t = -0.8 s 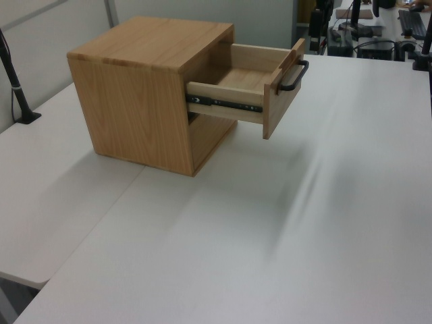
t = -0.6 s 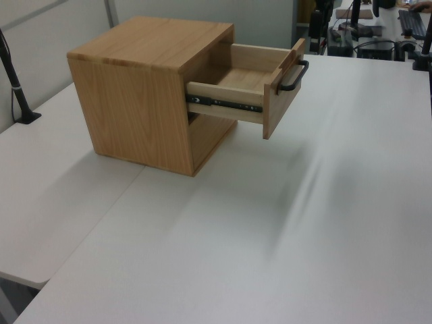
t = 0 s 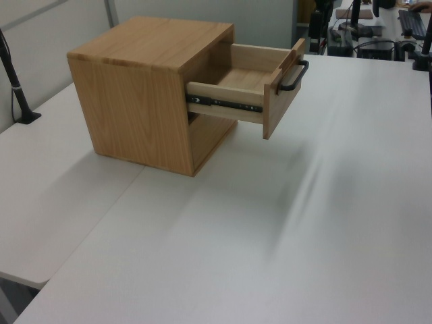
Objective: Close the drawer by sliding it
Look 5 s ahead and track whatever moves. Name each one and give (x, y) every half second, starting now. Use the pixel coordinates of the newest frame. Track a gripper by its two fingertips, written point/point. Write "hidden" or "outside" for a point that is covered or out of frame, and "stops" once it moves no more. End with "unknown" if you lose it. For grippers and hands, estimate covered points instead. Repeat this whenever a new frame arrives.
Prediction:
wooden drawer with black handle: (240, 84) (240, 84) (240, 84) (240, 84) (240, 84) (234, 83) (215, 80) (193, 76) (175, 74) (171, 73) (171, 73)
gripper: (322, 38)/(314, 51) (326, 40)/(321, 54) (336, 43)/(339, 55) (342, 67)/(341, 70) (321, 89)/(320, 90) (299, 87)/(298, 88) (274, 84)/(274, 84) (252, 82)/(252, 83) (231, 79)/(231, 80) (225, 78)/(224, 79) (234, 72)/(233, 72)

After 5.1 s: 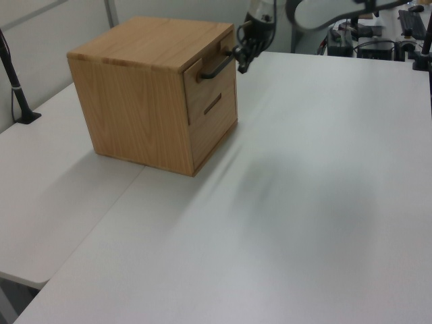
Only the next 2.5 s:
gripper: (242, 71)/(241, 72) (304, 54)/(287, 66) (332, 47)/(314, 62) (332, 39)/(322, 53) (332, 35)/(322, 48) unknown

